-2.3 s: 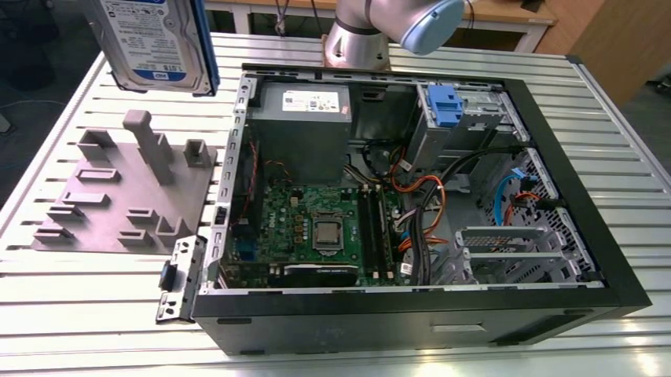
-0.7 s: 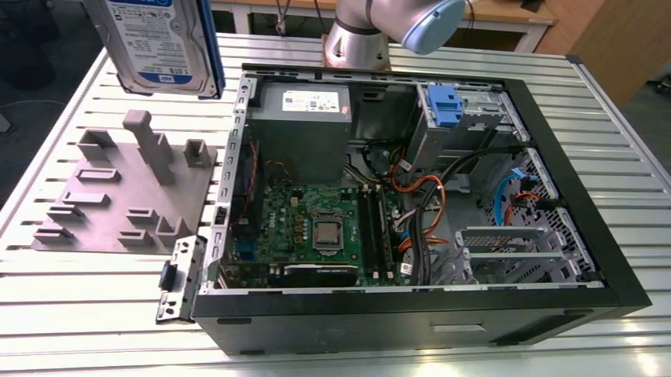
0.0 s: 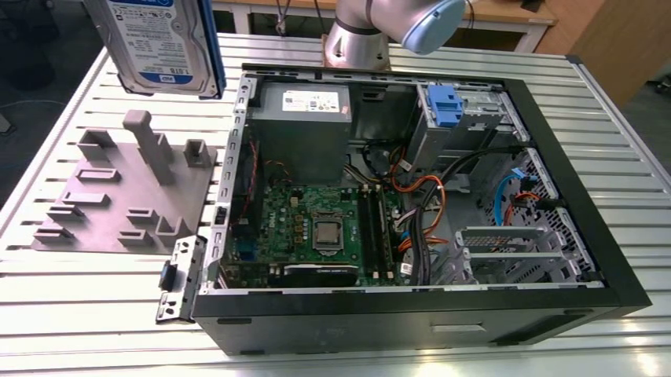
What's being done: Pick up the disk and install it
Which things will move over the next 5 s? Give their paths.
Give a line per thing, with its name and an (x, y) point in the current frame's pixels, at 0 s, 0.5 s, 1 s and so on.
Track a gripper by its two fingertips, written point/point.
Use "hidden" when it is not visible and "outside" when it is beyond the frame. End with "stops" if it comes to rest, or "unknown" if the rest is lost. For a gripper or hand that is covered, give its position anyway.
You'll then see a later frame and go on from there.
hard disk in blue caddy: (155, 23) (155, 23) (157, 24) (161, 25) (165, 26) (169, 28) (172, 28) (174, 28) (173, 31) (175, 34) (189, 37)
gripper: outside outside outside outside/(102, 3) outside/(112, 3) outside/(119, 4) outside/(122, 4) outside/(122, 4) outside/(122, 4) outside/(119, 11) (142, 1)/(131, 15)

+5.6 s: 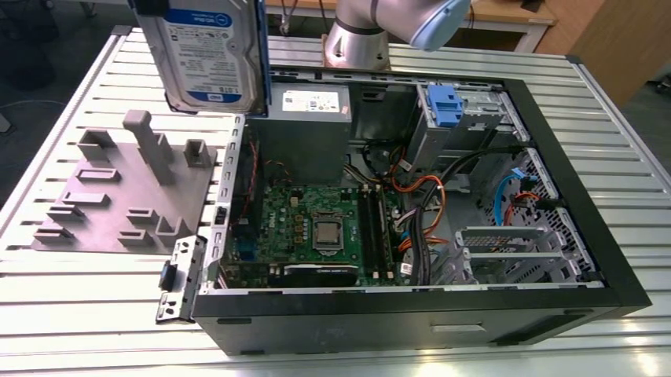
hard disk in blue caddy: (207, 40) (209, 40) (211, 40) (213, 41) (213, 43) (212, 45) (212, 45) (213, 46) (216, 48) (220, 49) (228, 50)
gripper: (169, 3)/(160, 18) (175, 3)/(166, 18) (175, 3)/(166, 18) (175, 3)/(166, 18) (174, 7)/(165, 22) (173, 8)/(164, 23) (173, 8)/(164, 23) (173, 8)/(164, 24) (173, 11)/(163, 27) (180, 12)/(171, 28) (191, 13)/(182, 28)

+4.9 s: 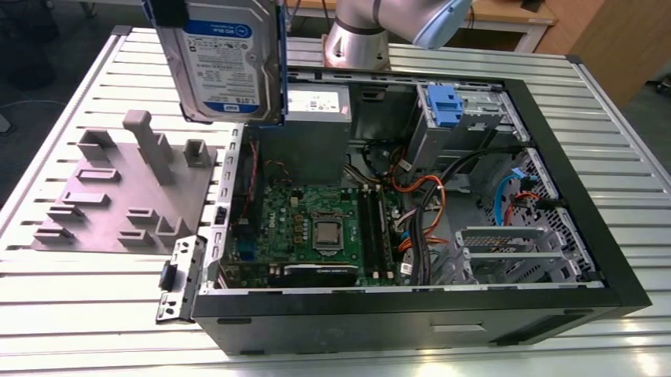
hard disk in blue caddy: (225, 50) (235, 51) (242, 51) (242, 51) (244, 52) (249, 53) (254, 54) (258, 55) (262, 57) (266, 59) (274, 59)
gripper: (188, 13)/(180, 28) (199, 13)/(191, 29) (204, 14)/(196, 29) (204, 14)/(197, 30) (204, 15)/(198, 31) (212, 17)/(205, 33) (215, 18)/(208, 34) (215, 21)/(208, 37) (219, 22)/(214, 39) (230, 23)/(224, 39) (236, 23)/(231, 40)

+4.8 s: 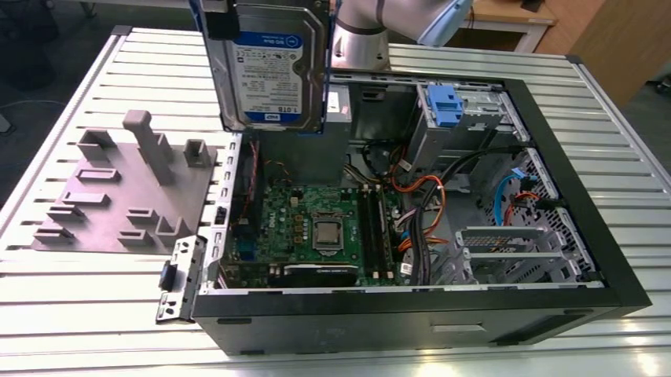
hard disk in blue caddy: (272, 59) (278, 59) (285, 59) (291, 60) (296, 60) (297, 60) (299, 60) (300, 60) stops
gripper: (234, 23)/(228, 40) (240, 23)/(236, 40) (248, 24)/(244, 40) (254, 24)/(250, 41) (256, 24)/(252, 41) (257, 24)/(254, 41) (259, 25)/(256, 41) (261, 25)/(257, 41) stops

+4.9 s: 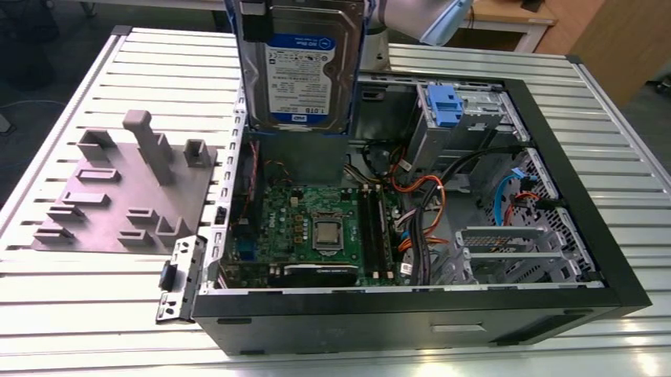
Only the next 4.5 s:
hard disk in blue caddy: (304, 60) (305, 60) (305, 60) (306, 60) (306, 62) (306, 69) (327, 72) (349, 75) (367, 77) (379, 79)
gripper: (264, 25)/(261, 41) (265, 25)/(262, 41) (267, 25)/(263, 41) (267, 25)/(264, 41) (267, 26)/(263, 43) (266, 33)/(263, 51) (285, 38)/(283, 56) (311, 40)/(311, 58) (331, 42)/(331, 60) (341, 43)/(342, 61)

